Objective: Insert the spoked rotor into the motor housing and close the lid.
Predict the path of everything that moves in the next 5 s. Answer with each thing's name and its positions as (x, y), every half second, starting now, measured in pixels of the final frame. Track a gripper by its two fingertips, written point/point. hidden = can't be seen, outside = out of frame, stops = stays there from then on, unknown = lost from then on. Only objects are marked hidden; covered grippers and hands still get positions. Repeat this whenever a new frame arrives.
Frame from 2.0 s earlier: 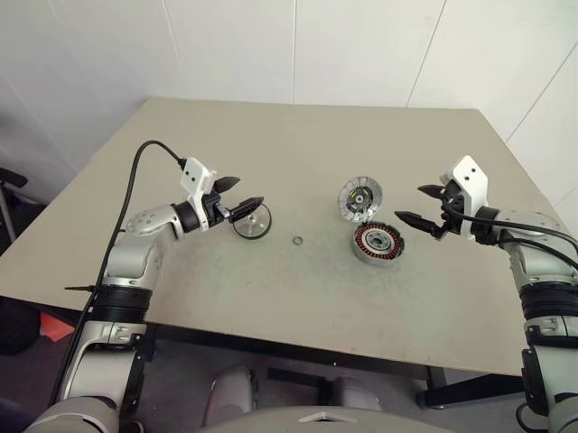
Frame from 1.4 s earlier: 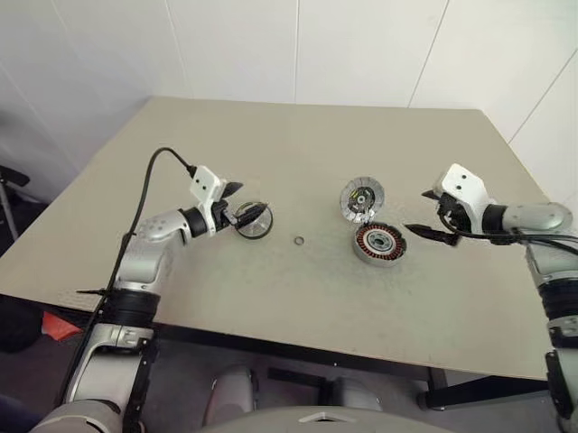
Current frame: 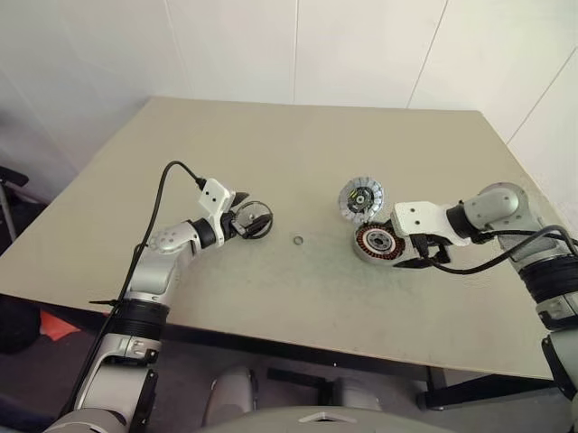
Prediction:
motor housing with copper coils: (378, 244) (372, 241) (372, 242) (374, 244) (373, 244) (373, 244) (373, 244) (373, 244) (375, 240) (366, 235) (345, 221)
round lid with circuit board: (361, 198) (354, 197) (360, 198) (365, 198) (364, 198) (364, 198) (364, 198) (364, 198) (369, 193) (363, 189) (346, 178)
right gripper: (392, 265)/(381, 226) (387, 277)/(375, 237) (379, 271)/(371, 236) (378, 269)/(372, 236) (387, 275)/(376, 237) (384, 274)/(373, 236) (383, 277)/(370, 238) (382, 281)/(372, 241) (380, 262)/(374, 237) (369, 256)/(365, 232) (347, 243)/(343, 219)

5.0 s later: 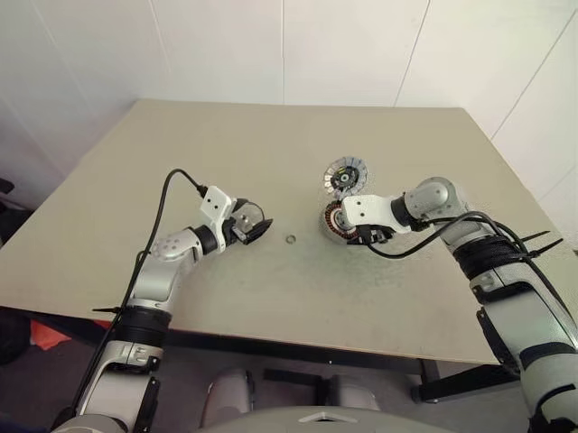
round lid with circuit board: (346, 178) (337, 180) (340, 180) (342, 181) (341, 181) (340, 181) (340, 180) (339, 180) (336, 180) stops
small metal ring: (291, 239) (293, 239) hidden (296, 240) (296, 240) (296, 239) (295, 238) (295, 239) (299, 233) (315, 213) (350, 207)
left gripper: (273, 219)/(248, 200) (269, 221)/(246, 202) (265, 220)/(241, 198) (256, 225)/(234, 202) (255, 226)/(233, 204) (257, 229)/(235, 207) (261, 234)/(239, 212) (258, 232)/(235, 210) stops
right gripper: (347, 243)/(343, 219) (345, 242)/(341, 204) (278, 237)/(293, 209) (288, 246)/(302, 217) (288, 258)/(302, 228) (286, 260)/(300, 229) (283, 256)/(298, 226) (289, 246)/(296, 233) (295, 236)/(298, 230) (311, 215)/(314, 210) (347, 209)/(350, 205)

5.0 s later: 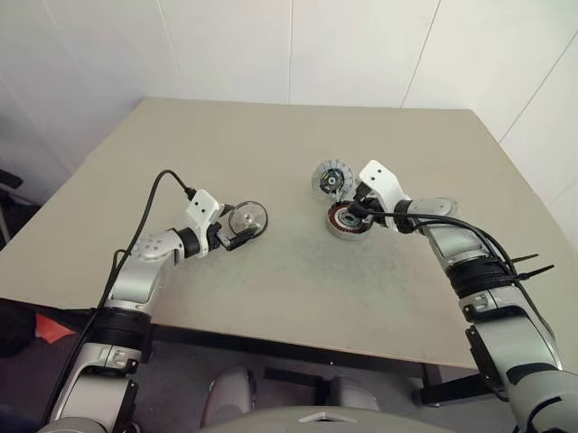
right gripper: (347, 209)/(350, 205) (346, 216)/(350, 212) (345, 218)/(349, 214) (341, 221)/(346, 216) (340, 208)/(344, 203) (350, 205)/(353, 199) (346, 217)/(350, 213) (359, 204)/(362, 195) (363, 243)/(354, 215) (366, 245)/(354, 217) (367, 246)/(353, 217)

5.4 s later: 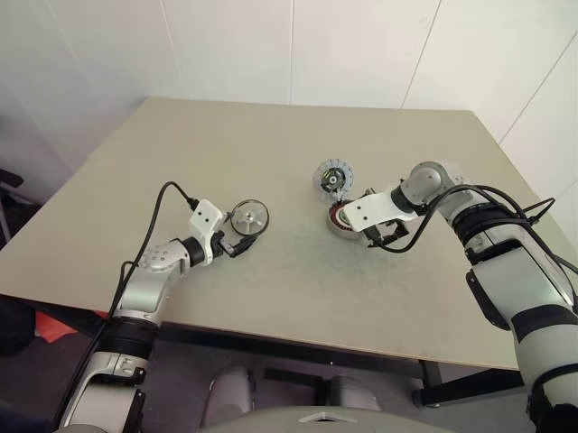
motor housing with copper coils: (350, 219) (350, 219) (349, 219) (349, 219) (348, 218) (347, 217) (338, 225) (330, 231) (327, 233) stops
round lid with circuit board: (333, 180) (333, 180) (332, 180) (331, 180) (331, 178) (331, 176) (320, 182) (312, 187) (307, 191) stops
left gripper: (256, 235)/(233, 214) (256, 235)/(233, 214) (256, 235)/(233, 213) (256, 235)/(233, 213) (256, 235)/(233, 214) (256, 235)/(233, 214) (257, 235)/(234, 214) (258, 235)/(234, 214) (258, 235)/(234, 214) (258, 233)/(237, 216) (257, 228)/(244, 220)
right gripper: (368, 246)/(351, 217) (366, 247)/(351, 218) (365, 248)/(350, 218) (364, 248)/(350, 218) (358, 238)/(349, 218) (356, 236)/(348, 217) (350, 244)/(341, 224) (343, 250)/(334, 229) (344, 254)/(330, 225) (343, 245)/(330, 211) (340, 224)/(339, 191)

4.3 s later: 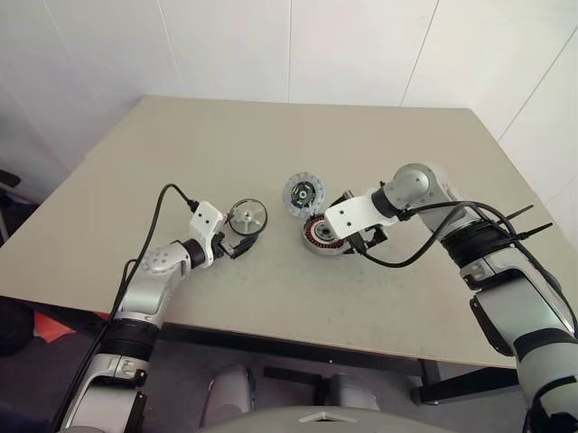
spoked rotor: (247, 217) (251, 217) (254, 217) (258, 211) (267, 211) (275, 221) (277, 221) (278, 223) (278, 224) (281, 223) (283, 222)
left gripper: (258, 235)/(234, 214) (258, 230)/(241, 218) (257, 226)/(248, 223) (259, 213)/(255, 218) (261, 205)/(258, 212) (258, 215)/(254, 221) (262, 214)/(258, 220) (265, 210)/(261, 217) (256, 216)/(251, 222) (265, 216)/(260, 222) (275, 217)/(270, 223)
right gripper: (344, 253)/(327, 219) (341, 232)/(335, 199) (338, 212)/(344, 178) (342, 197)/(355, 164) (355, 190)/(368, 159) stops

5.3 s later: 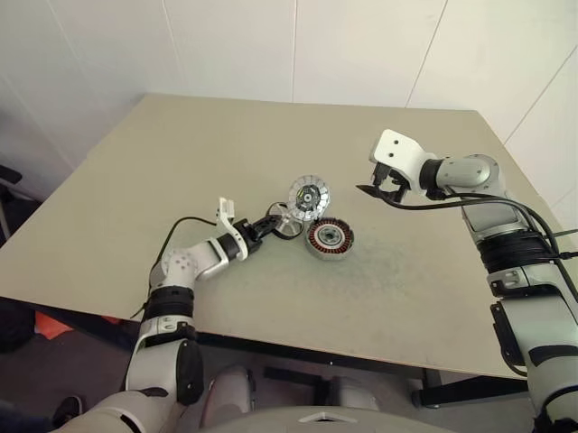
spoked rotor: (284, 221) (301, 226) (321, 232) (340, 236) (341, 228) (339, 227) (335, 235) (331, 237) stops
left gripper: (281, 217)/(275, 223) (296, 221)/(291, 226) (317, 227)/(311, 231) (336, 232)/(330, 235) (335, 222)/(329, 227) (334, 218)/(329, 226) (327, 225)/(322, 233) (310, 232)/(304, 238) (298, 230)/(292, 236) (285, 229)/(279, 234) (275, 224)/(271, 230)
right gripper: (356, 186)/(370, 158) (361, 186)/(375, 159) (368, 187)/(380, 160) (373, 188)/(385, 161) (372, 188)/(384, 161) (370, 188)/(382, 161) (370, 188)/(381, 161) (363, 195)/(375, 168) (350, 212)/(361, 186) (337, 230)/(347, 203) (334, 238)/(344, 211)

